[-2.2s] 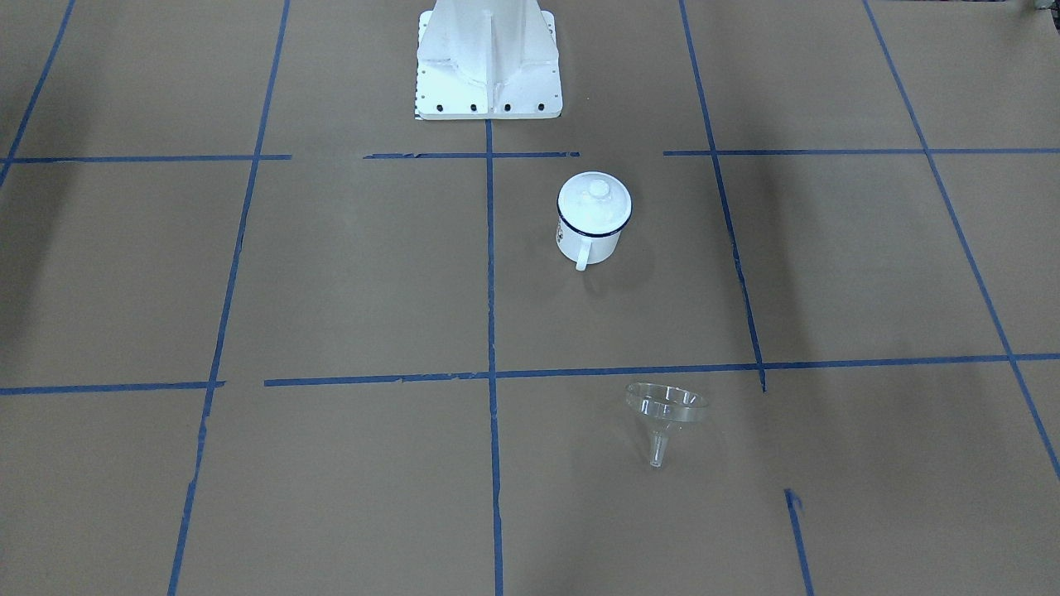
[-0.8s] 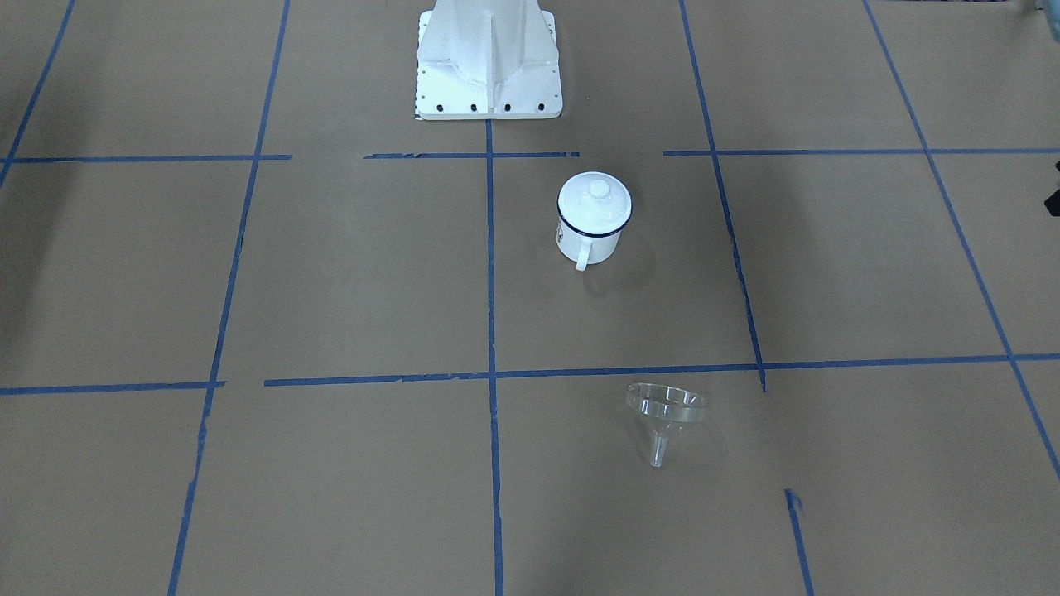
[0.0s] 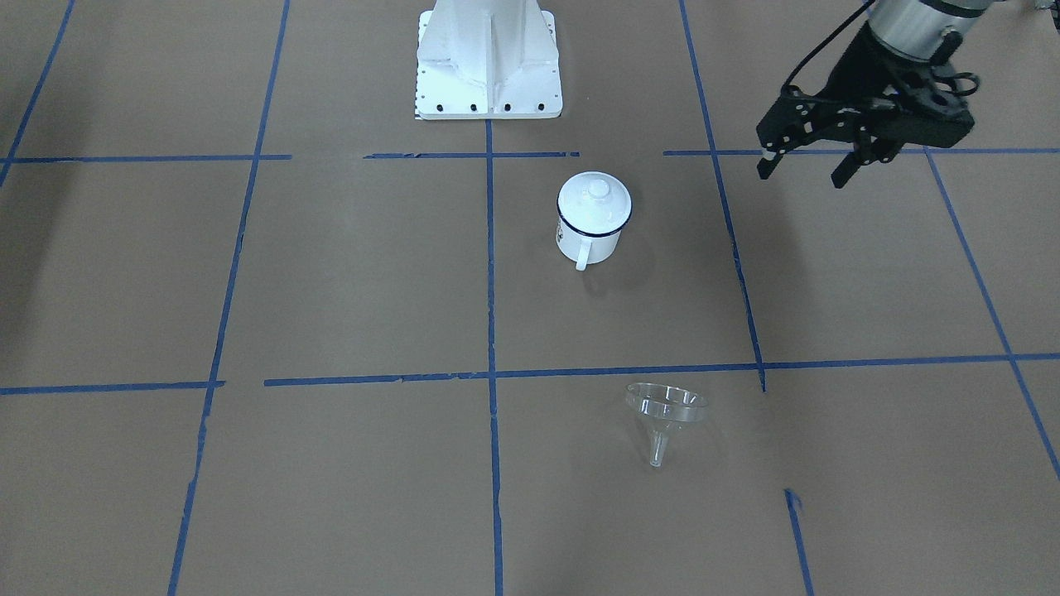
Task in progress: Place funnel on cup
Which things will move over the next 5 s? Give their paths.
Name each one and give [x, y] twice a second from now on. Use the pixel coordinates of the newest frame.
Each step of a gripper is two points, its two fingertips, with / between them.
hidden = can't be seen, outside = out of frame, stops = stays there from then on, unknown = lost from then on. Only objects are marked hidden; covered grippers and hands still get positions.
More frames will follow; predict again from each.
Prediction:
white round lid: [595, 199] [595, 199] [595, 199] [595, 199] [595, 199] [595, 199] [597, 199] [612, 198] [628, 197] [654, 218] [685, 253]
robot's left gripper: [836, 186]/[767, 177] [724, 173]/[654, 166] [665, 167]/[601, 162] [644, 181]/[583, 180] [632, 191]/[574, 190] [623, 188]/[571, 187] [615, 189]/[579, 189] [606, 186]/[584, 185] [628, 175]/[604, 174] [683, 199]/[660, 198] [708, 238]/[686, 237]

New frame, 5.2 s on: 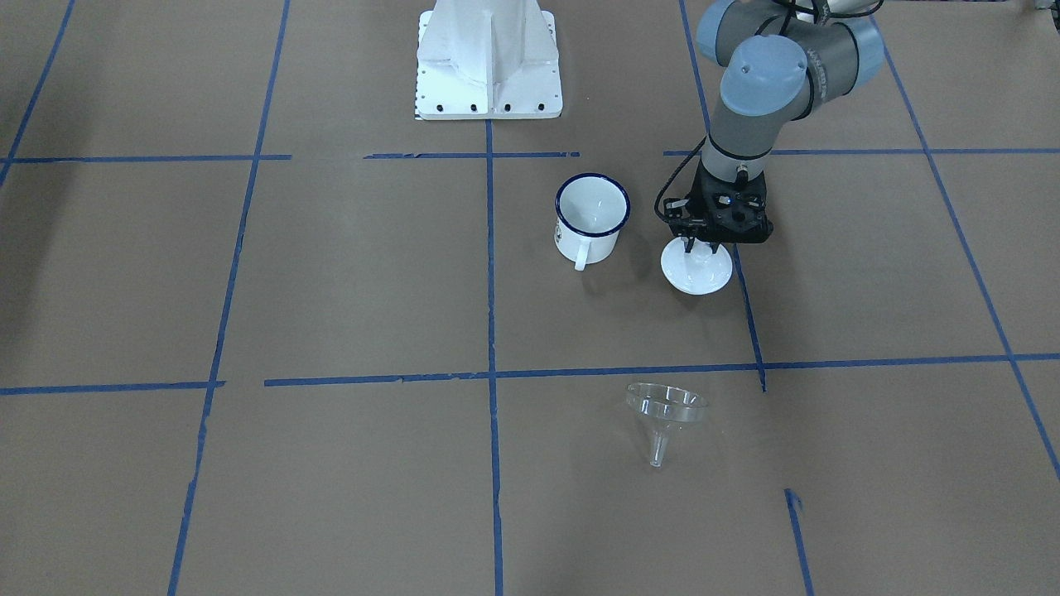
clear funnel: [664, 416] [664, 416] [664, 416] [664, 416] [664, 416] [664, 416] [663, 415] [657, 409] [669, 366] [685, 282] [668, 205]
robot's left gripper: [710, 251]/[688, 250] [710, 269]/[688, 267] [751, 285]/[690, 282] [751, 305]/[695, 323] [681, 357]/[651, 391] [661, 380]/[641, 414] [660, 404]/[648, 427] [646, 414]/[643, 418] [660, 370]/[657, 373] [678, 280]/[673, 283] [634, 203]/[627, 205]

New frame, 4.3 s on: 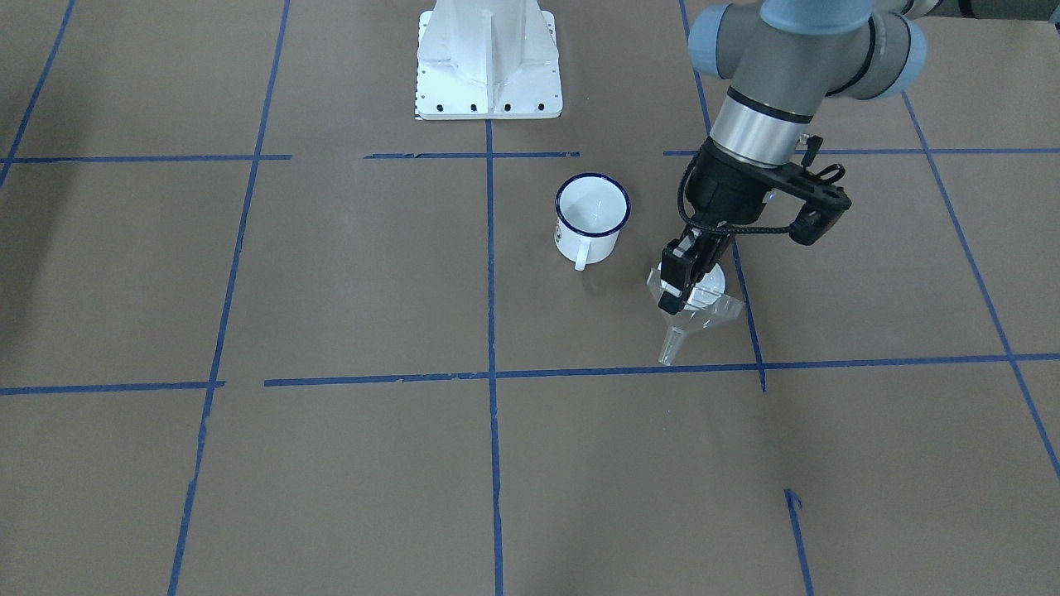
clear funnel: [691, 308] [674, 231] [654, 194] [633, 184] [612, 176] [606, 184] [599, 192] stops
robot's left gripper: [672, 308]/[668, 311] [654, 224]/[648, 226] [611, 185]/[604, 187] [592, 175]/[585, 177] [577, 183]/[570, 185] [578, 191]/[571, 192] [594, 190]/[556, 197] [596, 187]/[536, 196] [613, 234]/[548, 236] [795, 279]/[722, 277] [1057, 281]/[976, 270]

